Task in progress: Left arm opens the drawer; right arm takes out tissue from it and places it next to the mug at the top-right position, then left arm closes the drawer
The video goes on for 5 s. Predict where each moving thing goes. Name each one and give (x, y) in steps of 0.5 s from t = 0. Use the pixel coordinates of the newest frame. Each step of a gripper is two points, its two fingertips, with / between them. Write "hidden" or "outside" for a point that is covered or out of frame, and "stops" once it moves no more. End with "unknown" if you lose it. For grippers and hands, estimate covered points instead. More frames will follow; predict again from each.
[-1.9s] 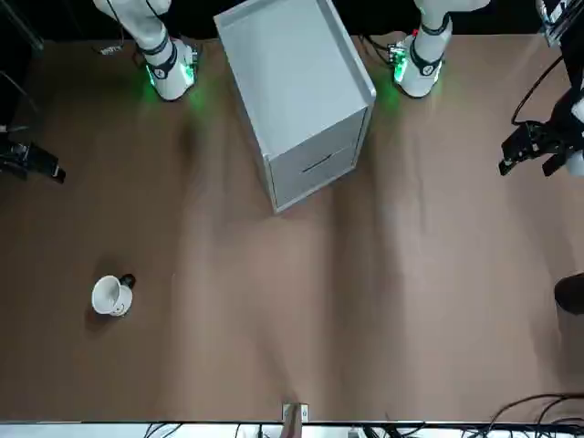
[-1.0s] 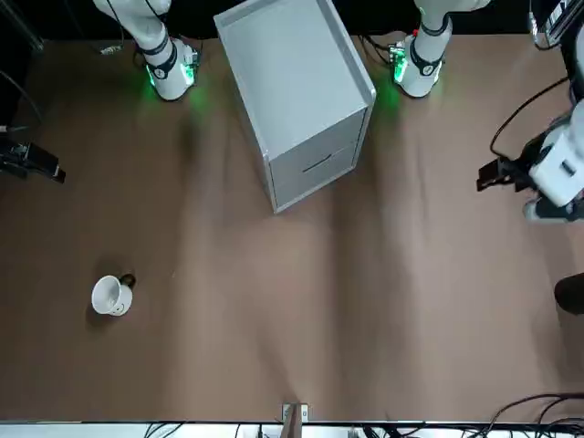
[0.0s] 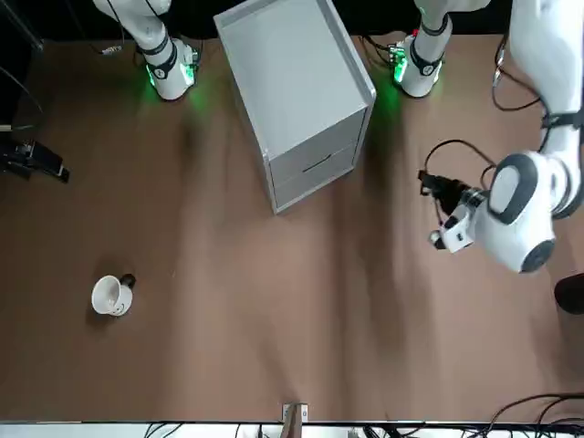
left gripper: (68, 180)/(28, 177) (68, 181)/(28, 178) (68, 187)/(28, 185) (68, 188)/(28, 186) (68, 188)/(28, 186) (71, 188)/(32, 187) (74, 188)/(34, 187) (73, 189)/(33, 189) (72, 191)/(31, 191) stops
right gripper: (422, 177)/(424, 192) (381, 180)/(381, 197) (353, 171)/(352, 193) (334, 173)/(333, 196) (323, 171)/(322, 196) (319, 168)/(319, 194) (318, 165)/(316, 188) (318, 162)/(316, 179) (320, 161)/(318, 172) (321, 160)/(320, 167) (324, 160)/(323, 166)

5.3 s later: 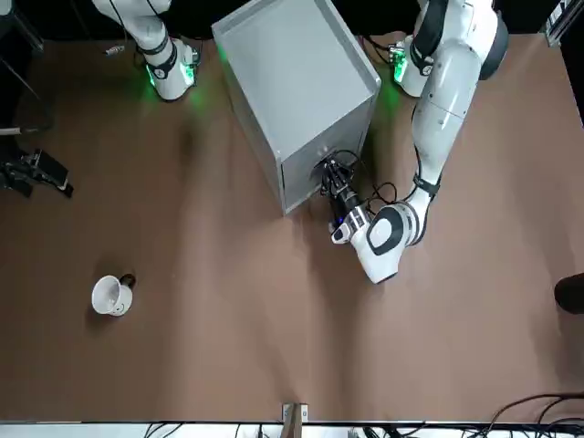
gray drawer with wooden interior: (325, 144) (333, 152) (343, 163) (351, 171) (355, 174) stops
green and yellow tissue pack: hidden (309, 148) (323, 167) (337, 185) (343, 193) stops
left gripper: (70, 195)/(29, 194) (70, 195)/(29, 195) (71, 195)/(31, 195) (81, 194)/(41, 195) (112, 197)/(72, 198) (156, 204)/(120, 203) (209, 211)/(182, 204) (263, 218)/(243, 205) (306, 223)/(292, 207) (324, 217)/(304, 205) (335, 210)/(312, 201)
right gripper: (325, 161)/(324, 166) (339, 176)/(339, 181) (357, 196)/(355, 201) (373, 213)/(374, 225) (387, 226)/(391, 247) (403, 233)/(411, 256) (430, 226)/(443, 237) (456, 218)/(476, 218) (481, 203)/(513, 195) (486, 178)/(530, 172) (484, 164)/(528, 163)

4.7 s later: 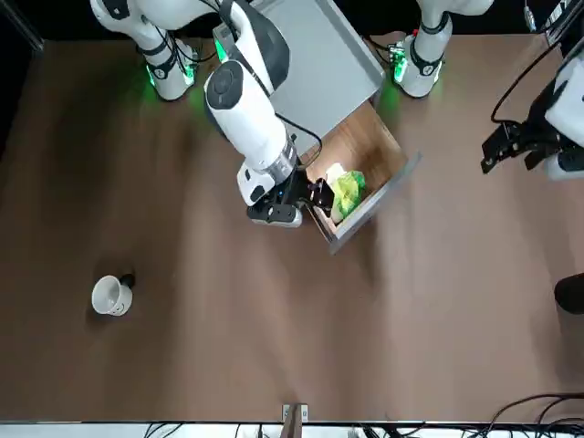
left gripper: (329, 214)/(308, 203) (338, 208)/(314, 200) (345, 207)/(320, 200) (348, 210)/(324, 202) (353, 203)/(329, 197) (357, 198)/(332, 193) (355, 198)/(332, 193) (349, 197)/(338, 193) (348, 194)/(340, 192) (348, 195)/(340, 192) (349, 189)/(343, 189)

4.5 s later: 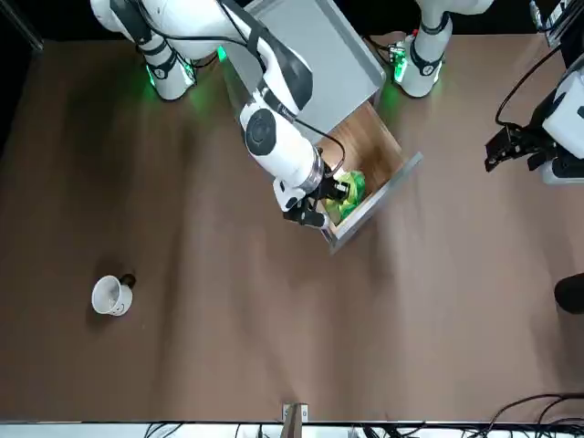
gray drawer with wooden interior: (356, 174) (356, 174) (356, 174) (356, 174) (356, 174) (356, 174) (356, 174) (356, 174) (356, 174) (355, 173) (347, 166)
green and yellow tissue pack: (344, 194) (348, 188) (352, 183) (352, 178) (331, 184) (265, 224) (209, 260) (181, 275) (171, 282) (166, 287) (156, 290)
left gripper: (348, 195)/(340, 193) (350, 189)/(343, 189) (352, 183)/(346, 185) (350, 177)/(344, 181) (325, 180)/(320, 185) (254, 220)/(250, 226) (201, 253)/(197, 259) (179, 270)/(176, 276) (173, 282)/(169, 286) (168, 289)/(162, 293) (160, 292)/(151, 295)
right gripper: (487, 170)/(530, 169) (488, 172)/(531, 171) (489, 174)/(531, 173) (488, 177)/(531, 175) (483, 184)/(524, 182) (478, 197)/(508, 193) (443, 214)/(465, 215) (413, 223)/(426, 226) (392, 225)/(401, 223) (373, 224)/(379, 216) (353, 215)/(359, 206)

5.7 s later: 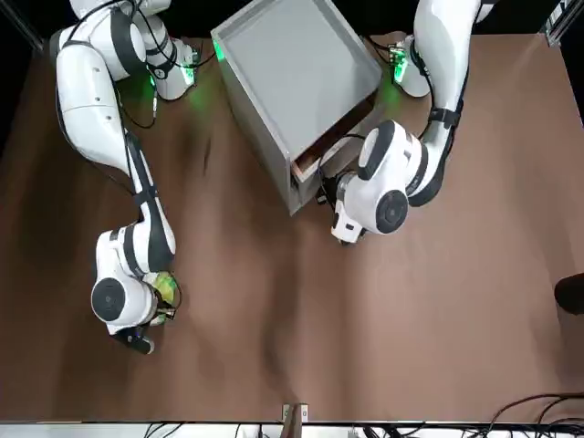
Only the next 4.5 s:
gray drawer with wooden interior: (337, 153) (333, 145) (331, 141) stops
left gripper: (169, 299)/(146, 297) (174, 300)/(146, 297) (178, 298)/(149, 297) (132, 264)/(100, 263) (85, 231)/(50, 229) (42, 198)/(5, 196) (50, 181)/(9, 183) (57, 166)/(13, 171) stops
right gripper: (322, 193)/(331, 183) (311, 184)/(320, 175) (308, 181)/(317, 172) (308, 183)/(317, 174) (308, 185)/(317, 176) (311, 189)/(320, 180) (354, 210)/(373, 205) (399, 228)/(426, 226) (449, 198)/(484, 192) (496, 163)/(541, 162)

